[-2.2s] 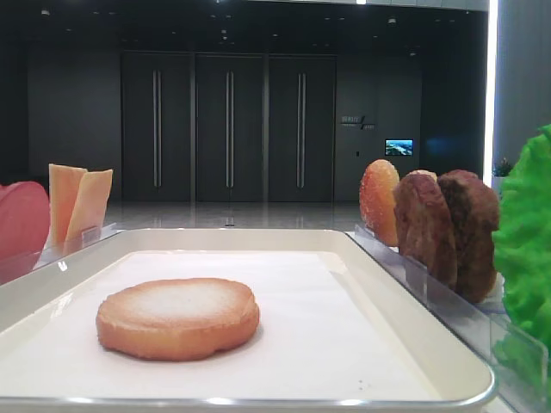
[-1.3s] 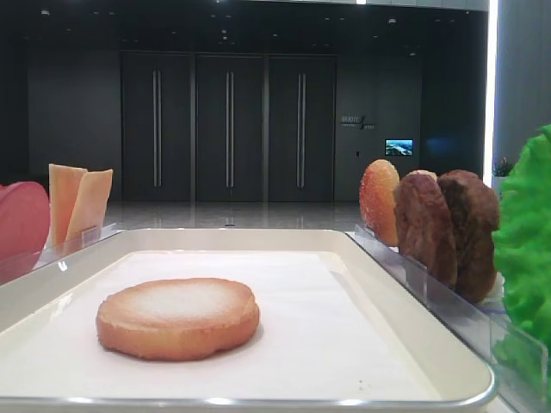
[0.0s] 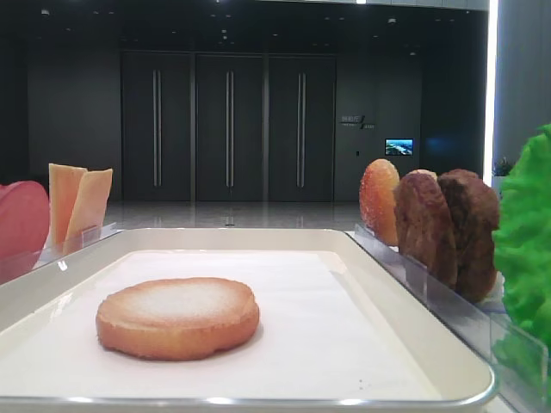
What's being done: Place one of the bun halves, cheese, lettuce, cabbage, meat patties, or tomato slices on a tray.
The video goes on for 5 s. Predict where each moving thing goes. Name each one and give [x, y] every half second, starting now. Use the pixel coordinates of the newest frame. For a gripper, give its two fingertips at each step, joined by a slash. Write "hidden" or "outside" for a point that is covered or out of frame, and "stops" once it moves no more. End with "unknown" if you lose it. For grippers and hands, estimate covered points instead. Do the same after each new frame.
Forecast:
green lettuce leaf: [544, 241] [544, 241] [544, 241] [544, 241] [544, 241] [544, 241] [545, 239] [540, 188] [473, 111] [221, 21] [46, 12]

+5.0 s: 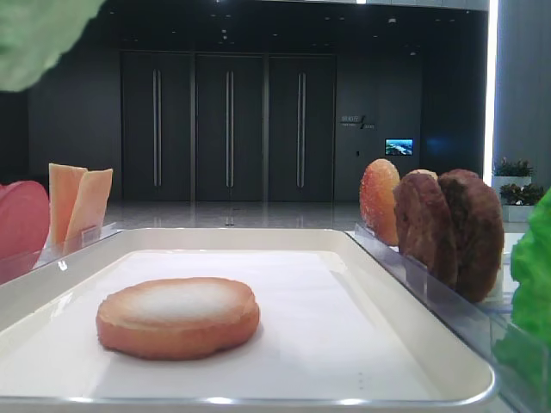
green lettuce leaf: [41, 4] [102, 95] [143, 189] [126, 217] [113, 211] [93, 207] [74, 207] [96, 212] [117, 217] [138, 222] [133, 220]
robot's right gripper: outside outside [208, 119]/[210, 121] [201, 148]/[203, 151] [189, 134]/[190, 137] [173, 110]/[174, 113] [145, 128]/[146, 131] [152, 156]/[154, 159] [196, 158]/[197, 160] [198, 158]/[200, 160] [191, 159]/[192, 161]

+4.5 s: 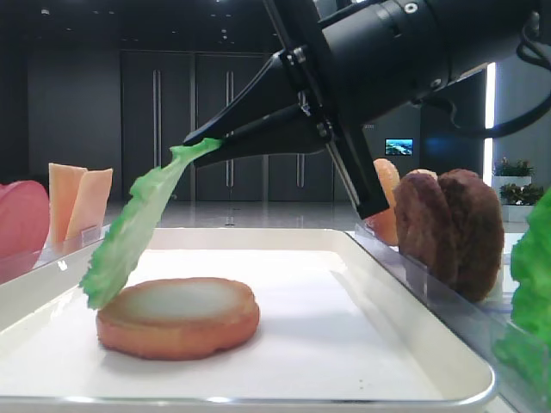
green lettuce leaf: [138, 222] [133, 220] [128, 218] [128, 220] [131, 225] [135, 231] [146, 246] [164, 269] [178, 287] [181, 294] [181, 294]
brown meat patty: [426, 234] [426, 234] [426, 234] [426, 234] [426, 234] [426, 234] [427, 234] [427, 234] [432, 234] [441, 235] [441, 235]
robot's right gripper: [198, 158]/[200, 160] [191, 159]/[192, 161] [187, 153]/[188, 156] [186, 151]/[187, 154] [183, 152]/[184, 154] [192, 163]/[193, 166] [200, 174]/[207, 184] [210, 193]/[230, 216] [236, 211]/[274, 241] [243, 168]/[287, 202] [227, 95]/[273, 136]

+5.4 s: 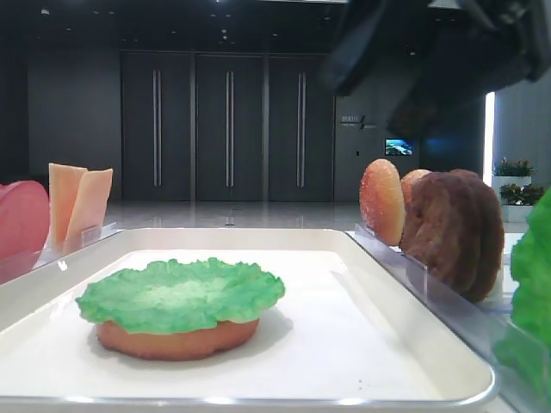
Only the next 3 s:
robot's right gripper: [348, 101]/[394, 133] outside stops

